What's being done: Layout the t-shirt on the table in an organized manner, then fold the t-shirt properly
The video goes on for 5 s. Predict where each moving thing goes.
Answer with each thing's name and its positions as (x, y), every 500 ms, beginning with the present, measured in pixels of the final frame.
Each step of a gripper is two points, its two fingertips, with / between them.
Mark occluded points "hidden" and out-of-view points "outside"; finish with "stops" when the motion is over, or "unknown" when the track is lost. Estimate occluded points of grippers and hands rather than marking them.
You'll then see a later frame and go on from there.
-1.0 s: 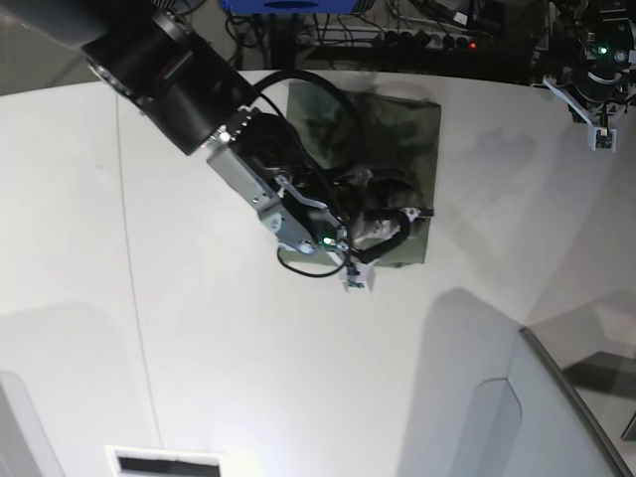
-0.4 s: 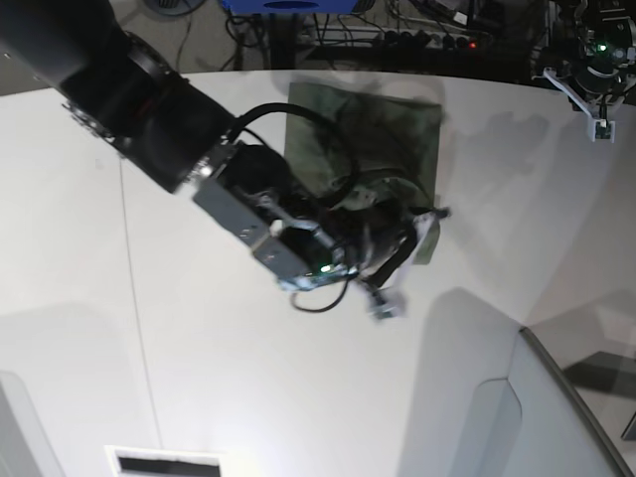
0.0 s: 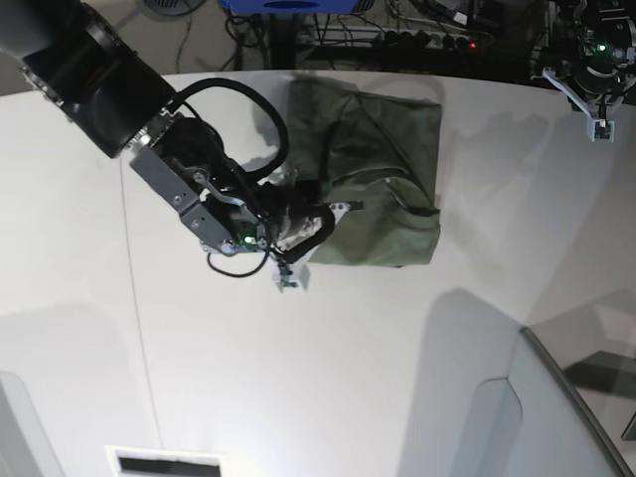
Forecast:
green t-shirt: (361, 175) (361, 175) (361, 175) (361, 175) (361, 175) (361, 175) (361, 175) (361, 175) (356, 181) (356, 184) (369, 188)
robot's left gripper: (578, 106)/(578, 106) (578, 106)/(578, 106) (578, 122)/(578, 122) (580, 131)/(579, 131) (525, 141)/(525, 141) (500, 155)/(452, 145) (451, 167)/(405, 158) (432, 169)/(402, 165) (416, 177)/(412, 176) (420, 197)/(416, 194) (421, 222)/(419, 218)
robot's right gripper: (317, 208)/(317, 208) (334, 167)/(334, 167) (400, 126)/(400, 126) (394, 149)/(393, 149) (317, 218)/(316, 218) (253, 236)/(235, 229) (245, 233)/(227, 225) (242, 227)/(224, 220) (242, 222)/(224, 215) (235, 221)/(217, 214) (234, 225)/(217, 218)

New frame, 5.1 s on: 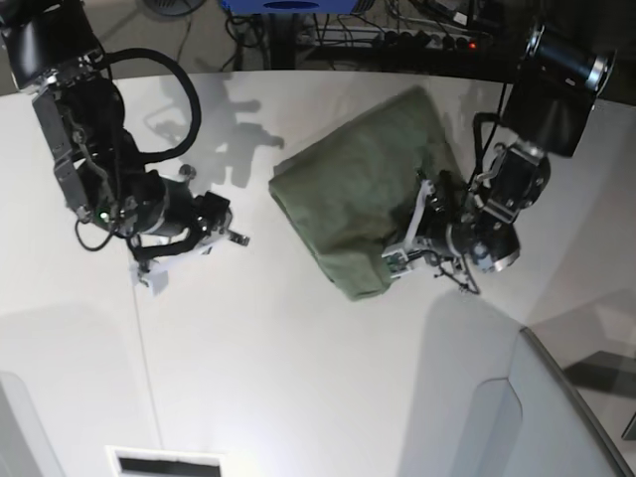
green t-shirt: (372, 190) (335, 201) (296, 197) (292, 199) (288, 200) (286, 195) (284, 190) stops
robot's left gripper: (412, 233)/(410, 229) (345, 251)/(343, 247) (302, 245)/(301, 241) (304, 246)/(302, 242) (306, 247)/(304, 243) (328, 281)/(304, 236) (327, 329)/(303, 279) (336, 219)/(336, 219) (333, 146)/(333, 146) (371, 208)/(371, 208) (402, 56)/(401, 56)
robot's right gripper: (225, 232)/(208, 223) (163, 241)/(149, 229) (123, 239)/(111, 227) (124, 234)/(111, 221) (124, 233)/(112, 221) (124, 233)/(112, 221) (137, 229)/(124, 218) (225, 195)/(224, 195) (231, 159)/(231, 159) (199, 183)/(199, 183) (108, 24)/(108, 24)

